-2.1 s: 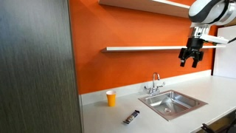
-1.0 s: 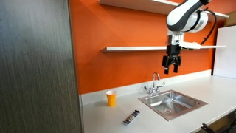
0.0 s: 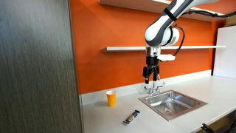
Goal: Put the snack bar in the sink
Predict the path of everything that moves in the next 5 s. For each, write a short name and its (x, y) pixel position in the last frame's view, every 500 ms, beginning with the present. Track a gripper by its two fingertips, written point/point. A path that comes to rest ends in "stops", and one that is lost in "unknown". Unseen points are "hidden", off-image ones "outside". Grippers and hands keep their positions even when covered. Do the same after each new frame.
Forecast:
gripper: (154, 81)/(148, 84) (149, 86)/(142, 89) (144, 91)/(138, 95) (144, 97)/(138, 101) (140, 104)/(134, 108) (138, 108)/(132, 113) (137, 110)/(131, 115) (136, 111)/(130, 115) (136, 110)/(130, 115) (136, 111)/(130, 115) (136, 110)/(129, 114)

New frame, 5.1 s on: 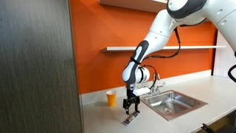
gripper: (136, 110)/(128, 114) (135, 110)/(125, 113) (134, 111)/(123, 112) (136, 114)/(124, 113) (137, 117)/(125, 115) (140, 116)/(128, 114) (142, 115)/(129, 113) (141, 114)/(128, 112) (140, 115)/(128, 113) (140, 116)/(128, 114) (140, 116)/(128, 115)

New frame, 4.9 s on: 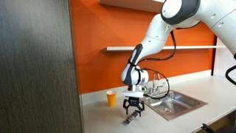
dark wrapped snack bar: (132, 117) (132, 117) (132, 117) (131, 117) (131, 117) (131, 115) (130, 112) (133, 111) (140, 111) (147, 112) (153, 111)
gripper: (140, 116)/(128, 114) (139, 116)/(127, 115) (138, 118)/(128, 117) (134, 118)/(130, 117) (134, 117)/(130, 117) (134, 115)/(129, 115) (132, 112)/(128, 111) (135, 110)/(131, 110) (140, 110)/(136, 110) (147, 111)/(143, 111) (154, 110)/(150, 110)

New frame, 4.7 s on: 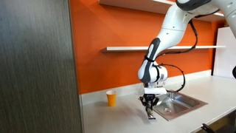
dark wrapped snack bar: (150, 112) (155, 109) (161, 107) (162, 106) (163, 107) (165, 107) (165, 108) (165, 109) (165, 110) (164, 112) (164, 113)
gripper: (151, 111)/(147, 111) (157, 108)/(153, 108) (162, 106)/(158, 106) (162, 105)/(158, 105) (164, 106)/(160, 106) (166, 106)/(162, 106) (167, 106)/(163, 106) (166, 108)/(163, 108) (166, 112)/(162, 111) (166, 113)/(162, 113) (166, 114)/(162, 114)

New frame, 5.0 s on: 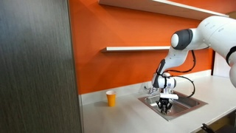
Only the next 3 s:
gripper: (166, 114)/(162, 114) (168, 114)/(160, 113) (169, 111)/(159, 110) (168, 108)/(158, 107) (169, 105)/(159, 106) (170, 107)/(159, 108) (171, 110)/(160, 112)

